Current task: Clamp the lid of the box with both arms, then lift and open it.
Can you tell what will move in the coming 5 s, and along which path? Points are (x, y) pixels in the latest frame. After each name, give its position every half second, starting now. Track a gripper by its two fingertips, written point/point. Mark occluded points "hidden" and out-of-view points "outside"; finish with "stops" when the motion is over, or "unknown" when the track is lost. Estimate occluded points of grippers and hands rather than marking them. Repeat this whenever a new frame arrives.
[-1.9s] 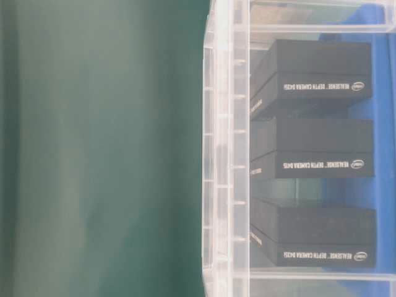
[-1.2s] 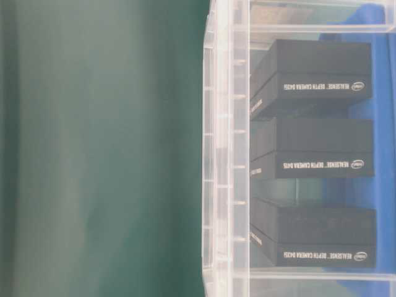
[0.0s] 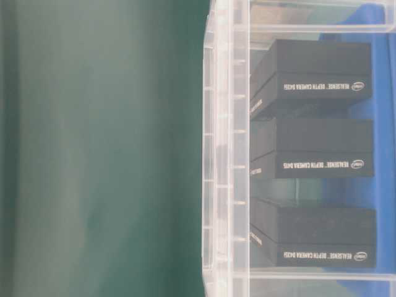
clear plastic box lid: (218, 148) (218, 148) (218, 148) (218, 148) (218, 148) (218, 148) (218, 148) (218, 148) (215, 148) (205, 147) (192, 146)

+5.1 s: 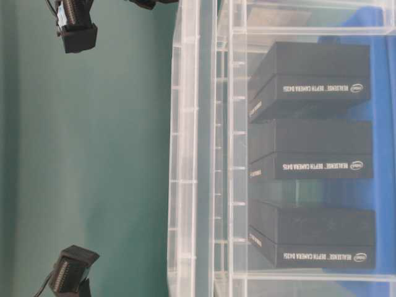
clear plastic box lid: (189, 146) (184, 147) (178, 148) (176, 148) (174, 148) (177, 149) (283, 152) (363, 152) (391, 158) hidden hidden

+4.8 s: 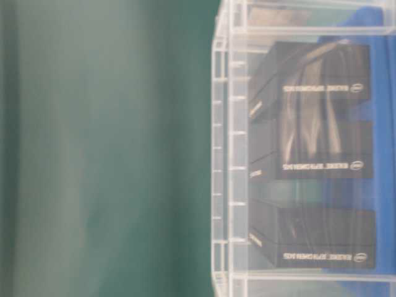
right gripper: outside outside outside outside outside (63, 17)/(71, 9) (66, 34)/(75, 28) (97, 23)/(105, 18) (123, 14)/(132, 9) (134, 12)/(143, 8) (134, 12)/(143, 8)

